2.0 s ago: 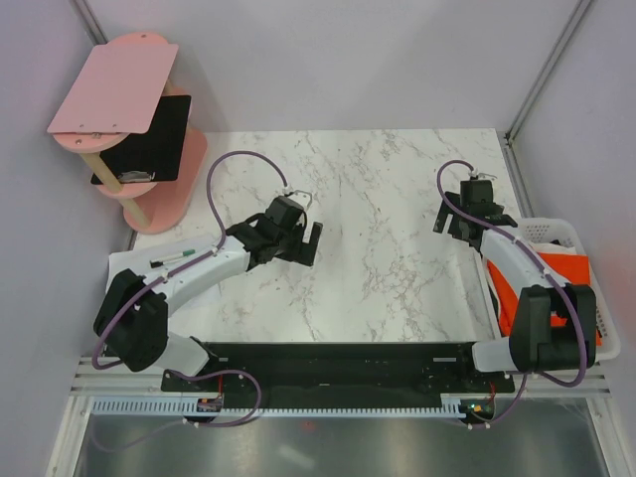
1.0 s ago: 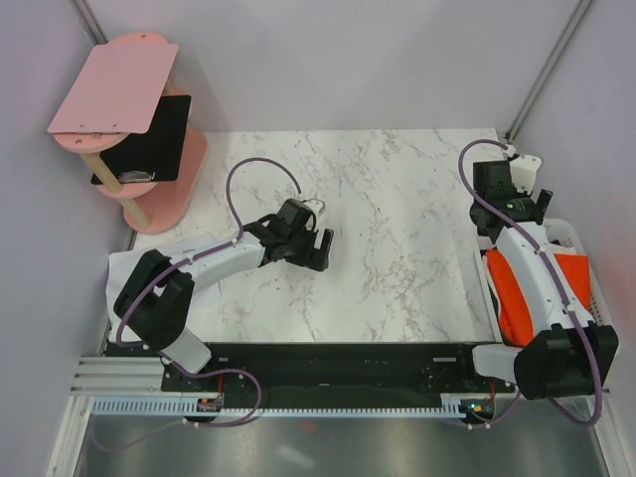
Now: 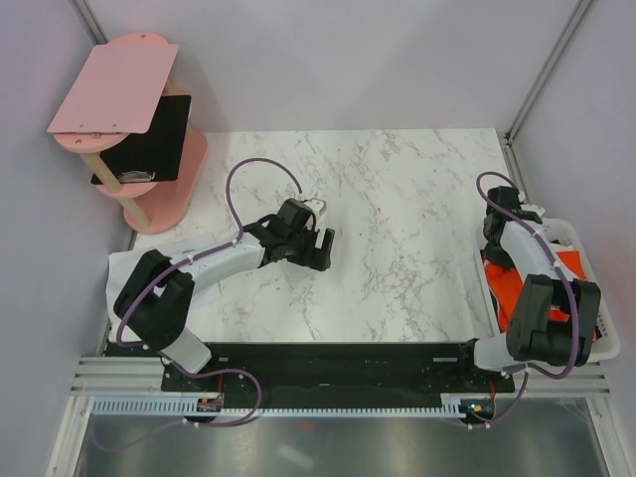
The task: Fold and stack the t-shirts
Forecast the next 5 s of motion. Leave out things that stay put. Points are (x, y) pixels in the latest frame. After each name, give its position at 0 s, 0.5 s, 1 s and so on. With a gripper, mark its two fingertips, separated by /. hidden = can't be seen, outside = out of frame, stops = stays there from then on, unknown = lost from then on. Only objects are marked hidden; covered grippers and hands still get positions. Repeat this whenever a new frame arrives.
orange t-shirt: (540, 293) (542, 284) (544, 273) (541, 277) (540, 280) (540, 280) (539, 278) (539, 269) (502, 233) (416, 226) (386, 244)
robot's left gripper: (302, 256)/(329, 264) (302, 256)/(329, 264) (302, 256)/(328, 265) (301, 255)/(328, 264) (301, 255)/(328, 264) (300, 257)/(327, 266) (300, 259)/(326, 267) (300, 259)/(326, 267) (290, 248)/(318, 257) (234, 199)/(267, 198) (203, 211)/(235, 206)
robot's right gripper: (502, 268)/(505, 269) (518, 248)/(518, 248) (539, 225)/(539, 225) (506, 235)/(536, 252) (516, 230)/(546, 250) (507, 229)/(540, 251) (494, 247)/(513, 258) (515, 236)/(515, 236) (507, 175)/(507, 175) (333, 186)/(333, 186) (278, 196)/(278, 196)

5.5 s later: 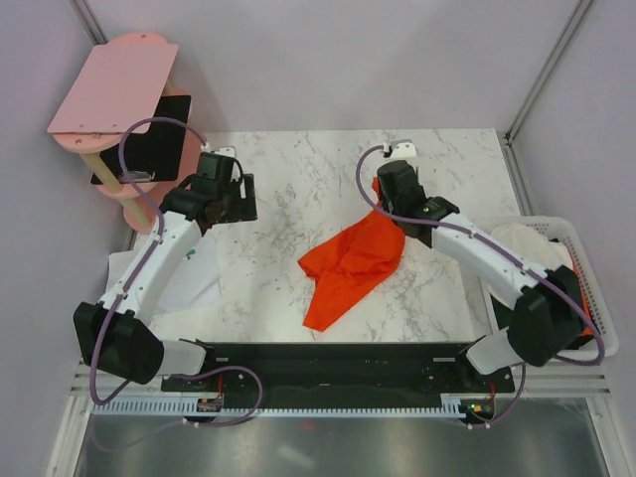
orange t-shirt: (358, 260) (360, 259) (362, 258) (337, 225) (307, 185) (300, 208) (308, 243) (311, 255) (312, 259) (313, 263) (314, 266)
robot's left gripper: (222, 215)/(253, 213) (289, 240)/(316, 246) (303, 259)/(323, 263) (312, 253)/(312, 253) (299, 118)/(299, 118) (358, 147)/(358, 147) (248, 160)/(248, 160) (244, 243)/(244, 243) (245, 239)/(246, 239) (232, 236)/(257, 236) (231, 242)/(261, 240)
robot's right gripper: (388, 195)/(405, 193) (392, 174)/(428, 175) (393, 188)/(429, 188) (395, 193)/(431, 193) (408, 196)/(444, 198) (416, 197)/(453, 201) (411, 206)/(447, 209) (410, 232)/(440, 240) (405, 271)/(423, 280) (401, 268)/(401, 268) (417, 250)/(417, 250)

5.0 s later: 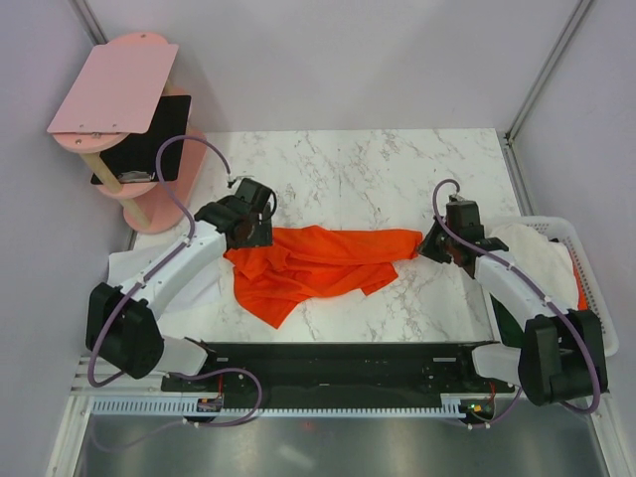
orange t-shirt: (314, 266) (314, 266) (314, 266) (313, 266) (308, 256) (306, 222) (245, 244) (190, 266) (243, 264) (291, 261) (292, 268)
robot's left gripper: (231, 242)/(261, 240) (241, 277)/(265, 274) (247, 281)/(269, 278) (257, 274)/(257, 274) (248, 204)/(248, 204) (194, 159)/(194, 159) (101, 181)/(101, 181) (201, 181)/(201, 181) (252, 143)/(252, 143) (272, 181)/(272, 181) (266, 196)/(266, 196)
robot's right gripper: (417, 250)/(417, 250) (415, 241)/(415, 241) (414, 239)/(414, 239) (414, 238)/(414, 238) (422, 212)/(422, 212) (468, 153)/(468, 153) (564, 172)/(564, 172) (413, 230)/(421, 231) (379, 237)/(400, 234) (351, 261)/(374, 251) (356, 296)/(379, 288)

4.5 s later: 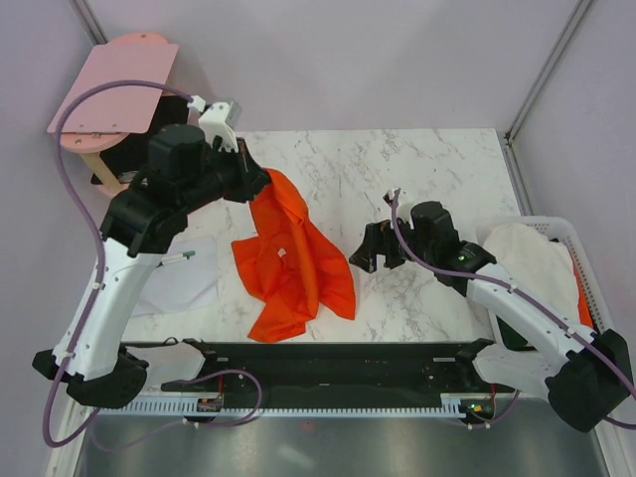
orange t-shirt: (291, 260) (292, 268) (292, 268) (292, 268) (312, 261) (291, 240) (320, 245) (327, 269) (320, 272) (323, 261) (336, 235)
robot's left gripper: (272, 175)/(272, 175) (266, 196)/(266, 196) (266, 194)/(266, 194) (264, 194)/(264, 194) (252, 188)/(252, 188) (184, 155)/(184, 155) (145, 182)/(145, 182) (180, 154)/(180, 154) (255, 165)/(255, 165) (259, 163)/(259, 163) (264, 146)/(264, 146)
robot's right gripper: (350, 260)/(373, 251) (356, 292)/(379, 283) (338, 321)/(359, 316) (341, 314)/(341, 314) (379, 251)/(379, 251) (439, 206)/(439, 206) (493, 199)/(493, 199) (486, 207)/(486, 207) (419, 205)/(419, 205) (409, 181)/(409, 181) (420, 167)/(420, 167)

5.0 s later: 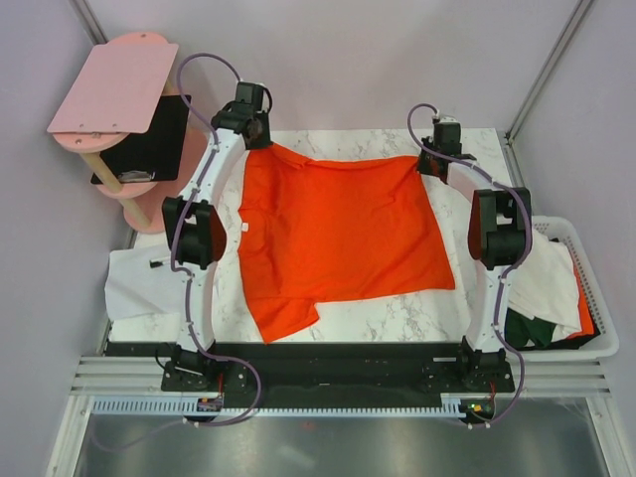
orange t-shirt: (336, 235) (336, 237) (336, 248) (336, 252) stops
robot's left gripper: (264, 146)/(264, 146) (253, 170)/(253, 170) (252, 210)/(252, 210) (253, 225)/(253, 225) (236, 254)/(268, 248) (245, 218)/(275, 212) (246, 224)/(276, 218) (248, 230)/(276, 225) (247, 233)/(275, 228) (245, 232)/(274, 227) (260, 219)/(260, 219)
robot's right gripper: (420, 167)/(420, 167) (419, 167)/(419, 167) (423, 188)/(423, 188) (424, 204)/(424, 204) (415, 213)/(445, 214) (427, 195)/(435, 197) (418, 204)/(418, 204) (407, 202)/(407, 202) (416, 223)/(416, 223) (426, 220)/(426, 220) (413, 211)/(413, 211)

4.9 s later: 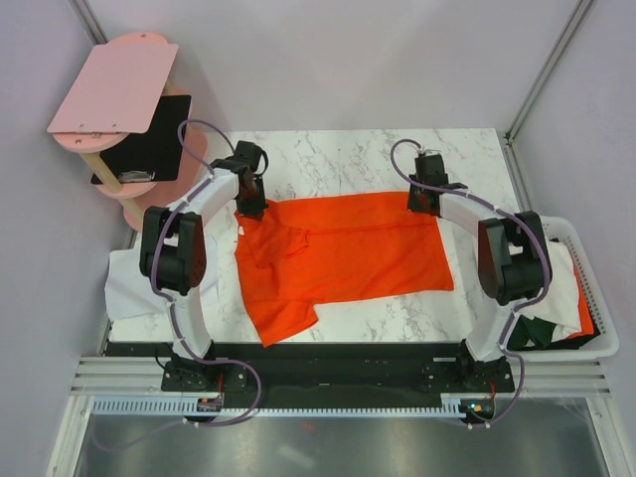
orange t-shirt: (336, 254) (336, 247) (334, 229) stops
robot's left gripper: (260, 219)/(260, 219) (263, 218)/(263, 218) (271, 190)/(271, 190) (240, 186)/(271, 181) (245, 270)/(278, 266) (253, 296)/(285, 291) (255, 297)/(286, 295) (257, 298)/(289, 298) (249, 304)/(280, 297) (254, 302)/(263, 299) (263, 296)/(263, 296)
robot's right gripper: (415, 206)/(415, 206) (408, 204)/(408, 204) (404, 190)/(404, 190) (409, 182)/(438, 186) (419, 242)/(449, 252) (419, 268)/(441, 284) (418, 258)/(435, 275) (426, 262)/(426, 262) (425, 259)/(425, 259) (424, 256)/(424, 256) (422, 256)/(422, 256)

